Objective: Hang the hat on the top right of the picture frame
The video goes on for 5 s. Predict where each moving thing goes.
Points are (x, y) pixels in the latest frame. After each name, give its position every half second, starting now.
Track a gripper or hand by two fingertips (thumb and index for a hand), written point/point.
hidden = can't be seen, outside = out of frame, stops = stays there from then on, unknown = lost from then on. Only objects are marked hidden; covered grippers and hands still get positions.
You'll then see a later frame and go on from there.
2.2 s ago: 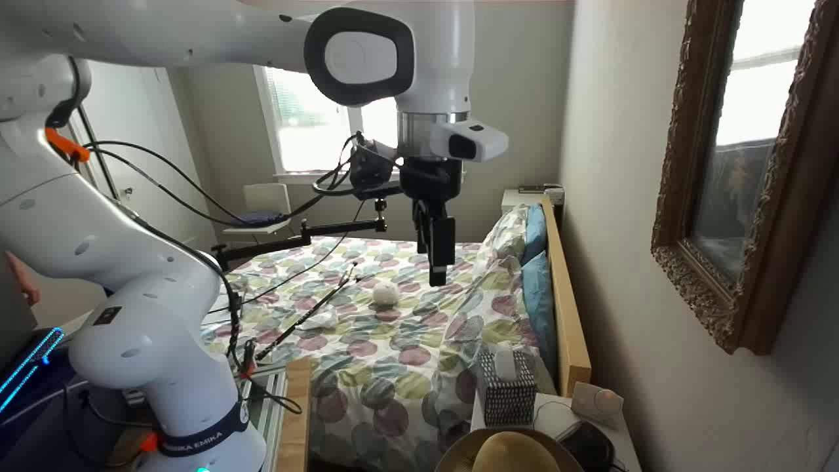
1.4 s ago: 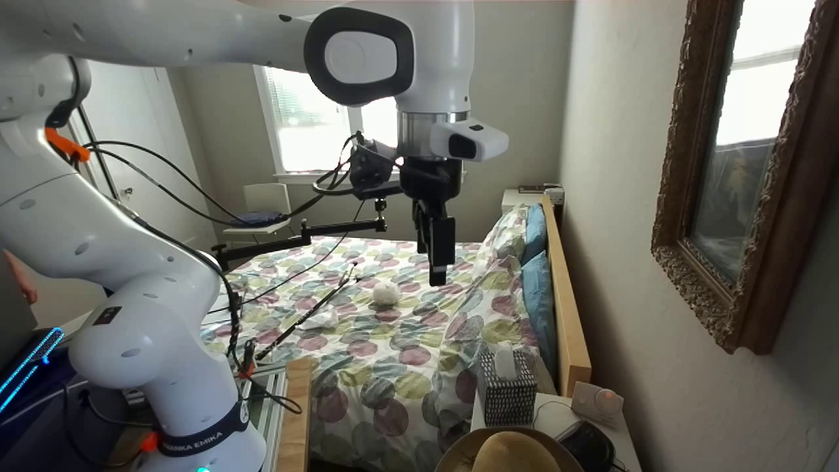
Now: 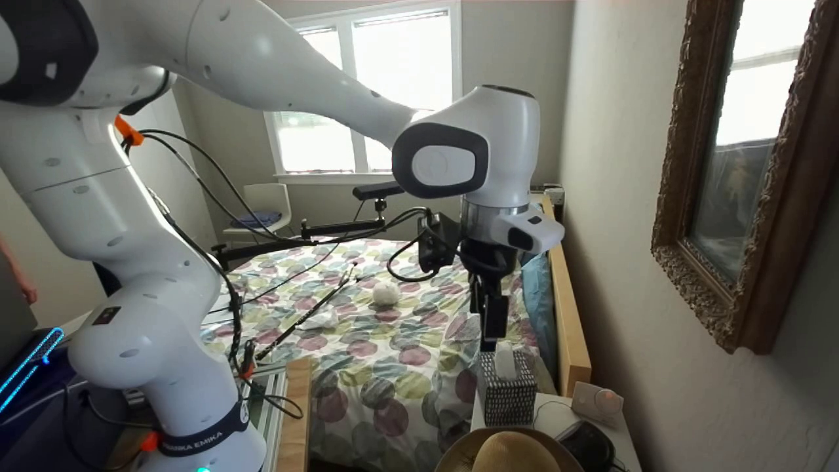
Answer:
tan straw hat: (509, 456) (509, 456) (509, 456) (509, 456) (509, 456) (509, 456) (509, 456) (509, 456) (509, 456) (517, 452) (534, 445)
gripper: (488, 351)/(478, 315) (491, 377)/(483, 339) (489, 406)/(484, 368) (482, 423)/(480, 384) (483, 430)/(482, 391) (494, 448)/(491, 408) (500, 458)/(496, 419) (506, 457)/(501, 428) (508, 450)/(507, 441) (517, 450)/(517, 447) (528, 443)/(528, 440)

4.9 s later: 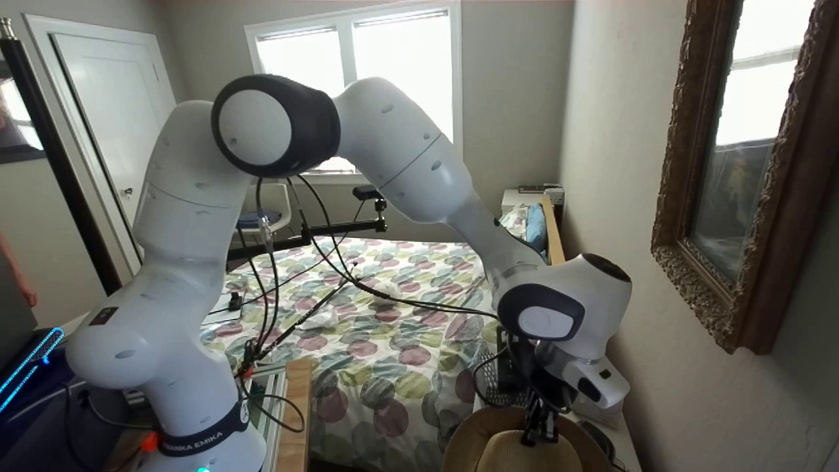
tan straw hat: (527, 448) (554, 434) (580, 420) (608, 402) (621, 390) (625, 386) (700, 341) (732, 270) (733, 191) (734, 113) (728, 64)
gripper: (527, 445)/(527, 442) (531, 431)/(531, 428) (544, 399)/(544, 396) (561, 359)/(561, 355) (557, 337)/(557, 334) (562, 336)/(562, 333) (618, 285)/(617, 281) (662, 203)/(661, 200) (690, 101)/(688, 98) outside outside

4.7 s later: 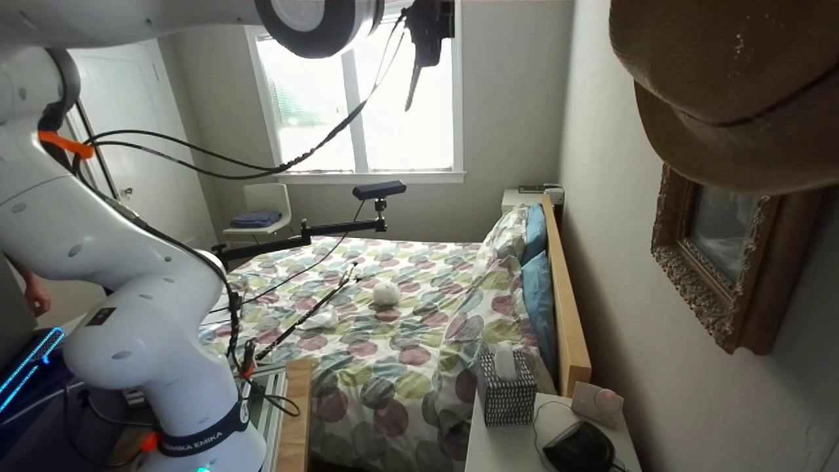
tan straw hat: (734, 87) (726, 53) (720, 23) (732, 20) (744, 24) (752, 30) (746, 31) (740, 31) (742, 37) (744, 45) (740, 47)

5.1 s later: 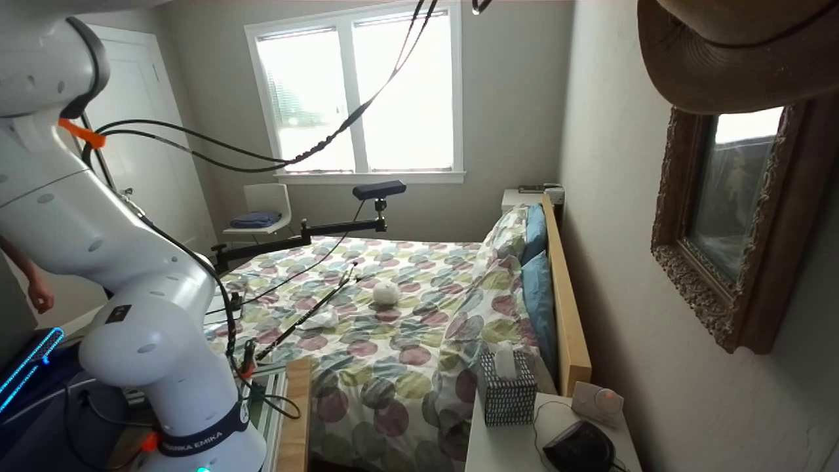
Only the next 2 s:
human hand: (52, 305)/(41, 313) (56, 303)/(44, 311) (61, 301)/(50, 308) (66, 298)/(55, 306) (69, 296)/(59, 304)
gripper: outside outside (593, 116)/(561, 107) (538, 236)/(523, 211) (520, 272)/(507, 243)

